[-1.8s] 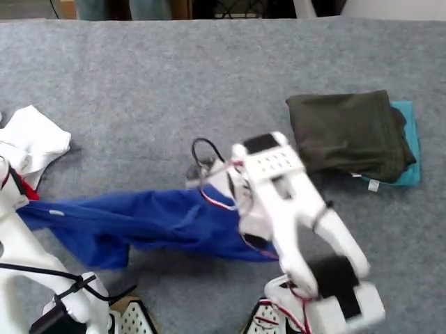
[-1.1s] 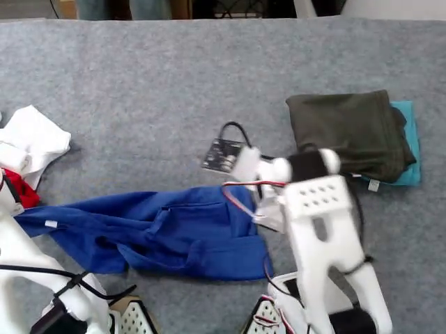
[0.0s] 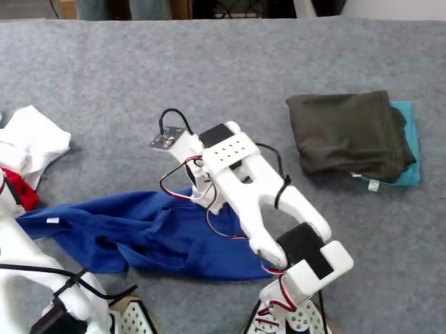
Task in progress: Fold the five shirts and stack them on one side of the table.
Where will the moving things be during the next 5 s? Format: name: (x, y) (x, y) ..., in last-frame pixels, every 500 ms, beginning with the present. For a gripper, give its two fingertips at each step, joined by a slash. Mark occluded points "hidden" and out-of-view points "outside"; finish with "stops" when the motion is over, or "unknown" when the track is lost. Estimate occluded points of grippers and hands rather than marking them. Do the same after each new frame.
blue printed T-shirt: (155, 234) (155, 234) (155, 234) (154, 232) (142, 224) (114, 228) (80, 244) (78, 245) (78, 245) (106, 237) (145, 227)
left gripper: (10, 220)/(8, 223) (10, 220)/(8, 223) (10, 220)/(8, 223) (9, 216)/(6, 219) (2, 198)/(0, 201) outside outside outside (6, 228)/(2, 230) (25, 224)/(21, 226) (51, 218)/(47, 219)
right gripper: (207, 202)/(228, 186) (215, 210)/(231, 196) (218, 213)/(229, 204) (222, 206)/(227, 202) (267, 129)/(275, 121) (311, 81)/(331, 67) (214, 147)/(255, 132) (171, 186)/(199, 172) (131, 224)/(145, 210) (171, 222)/(179, 212) (241, 206)/(246, 201)

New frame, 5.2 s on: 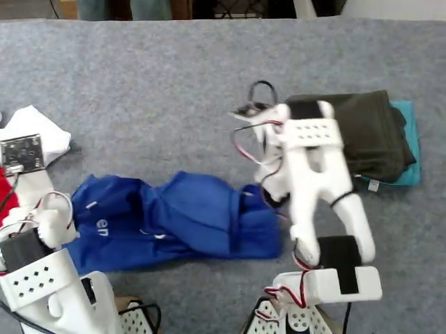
blue printed T-shirt: (162, 223) (166, 225) (168, 225) (168, 225) (169, 223) (174, 211) (176, 209) (174, 212) stops
left gripper: (65, 215)/(61, 216) (72, 218)/(68, 219) (75, 219)/(71, 220) (75, 219)/(71, 220) (75, 219)/(71, 220) (72, 210)/(69, 211) stops
right gripper: (274, 202)/(279, 200) (281, 194)/(296, 188) (247, 193)/(266, 185) (223, 193)/(234, 188) (218, 173)/(224, 170) (227, 143)/(234, 141) (227, 134)/(242, 129) (224, 162)/(238, 158) (231, 152)/(245, 149) (235, 142)/(249, 139) (230, 148)/(244, 145)

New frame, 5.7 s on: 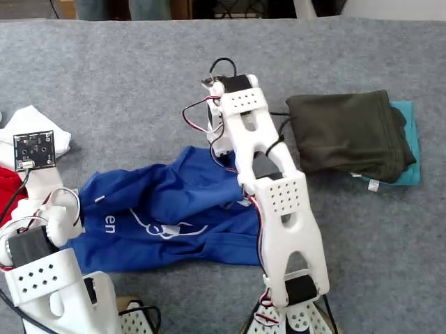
blue printed T-shirt: (174, 214) (175, 212) (176, 203) (180, 190) (186, 183) (193, 177) (182, 152) (159, 115) (157, 104) (159, 108) (172, 137)
left gripper: (72, 209)/(68, 209) (72, 209)/(68, 209) (64, 193)/(60, 194) (48, 174)/(44, 175) (29, 172)/(26, 174) (10, 170)/(7, 172) (10, 126)/(7, 129) (22, 54)/(17, 56) (33, 31)/(29, 33) (40, 45)/(36, 46) (78, 148)/(74, 149)
right gripper: (224, 157)/(236, 153) (233, 153)/(238, 151) (236, 126)/(242, 124) (252, 90)/(260, 87) (278, 76)/(291, 70) (304, 63)/(322, 53) (286, 38)/(300, 31) (237, 7)/(243, 5) (237, 3)/(243, 1) (236, 6)/(242, 3) (244, 75)/(250, 73)

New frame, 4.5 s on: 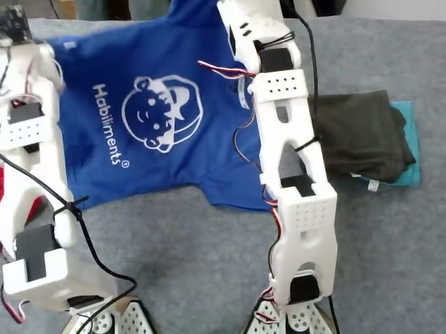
blue printed T-shirt: (159, 108) (172, 137) (174, 147) (174, 151) stops
left gripper: (40, 45)/(36, 46) (78, 148)/(74, 149) (80, 179)/(76, 179) (82, 194)/(78, 194) (83, 198)/(79, 197) (74, 186)/(59, 184) (63, 171)/(33, 168) (79, 156)/(56, 162) (84, 152)/(66, 159) stops
right gripper: (236, 6)/(242, 3) (244, 75)/(250, 73) (257, 110)/(262, 108) (261, 136)/(266, 134) (260, 167)/(266, 165) (257, 165)/(271, 157) (254, 153)/(278, 140) (231, 157)/(252, 149) (231, 183)/(245, 177) (226, 194)/(239, 188) (223, 180)/(233, 176)

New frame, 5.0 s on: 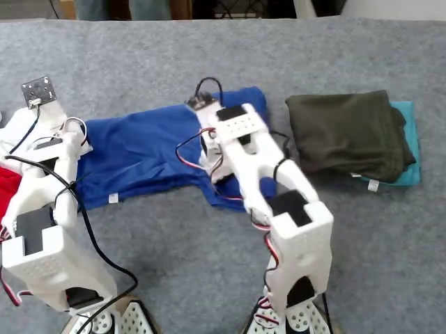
white shirt: (28, 145) (28, 145) (28, 145) (28, 145) (21, 147) (13, 149) (15, 150) stops
red shirt: (15, 200) (15, 200) (15, 200) (15, 200) (13, 207) (8, 216) (8, 219) stops
left gripper: (84, 152)/(66, 159) (83, 147)/(63, 155) (79, 127)/(57, 137) (77, 132)/(60, 142) (34, 142)/(22, 153) (18, 154)/(12, 162) (48, 141)/(41, 147) (72, 131)/(64, 136) (66, 130)/(58, 135) (61, 128)/(48, 134) (90, 178)/(73, 183)
right gripper: (223, 180)/(233, 176) (219, 182)/(232, 177) (235, 121)/(255, 115) (232, 110)/(250, 104) (232, 108)/(249, 102) (235, 105)/(252, 100) (242, 105)/(259, 100) (249, 106)/(265, 102) (255, 108)/(268, 105) (244, 94)/(263, 89) (245, 110)/(263, 104)

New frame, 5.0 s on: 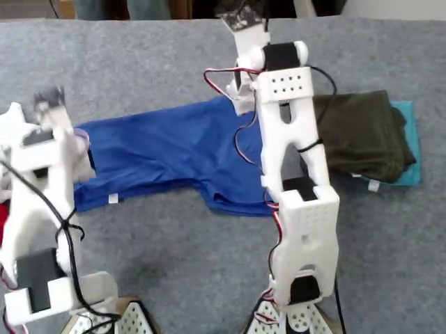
blue printed T-shirt: (173, 155) (169, 157) (167, 157) (168, 157) (168, 157) (168, 157) (168, 158) (168, 159) (167, 158) (163, 154) (157, 151)
left gripper: (90, 178)/(73, 183) (79, 203)/(70, 206) (79, 193)/(63, 195) (79, 189)/(62, 190) (71, 199)/(55, 202) (64, 208)/(50, 212) stops
right gripper: (245, 110)/(263, 104) (247, 127)/(264, 121) (249, 146)/(261, 143) (258, 149)/(267, 147) (254, 177)/(263, 164) (249, 200)/(258, 180) (245, 203)/(251, 189) (241, 207)/(244, 198) (238, 200)/(239, 196) (229, 166)/(231, 161) (217, 136)/(219, 131)

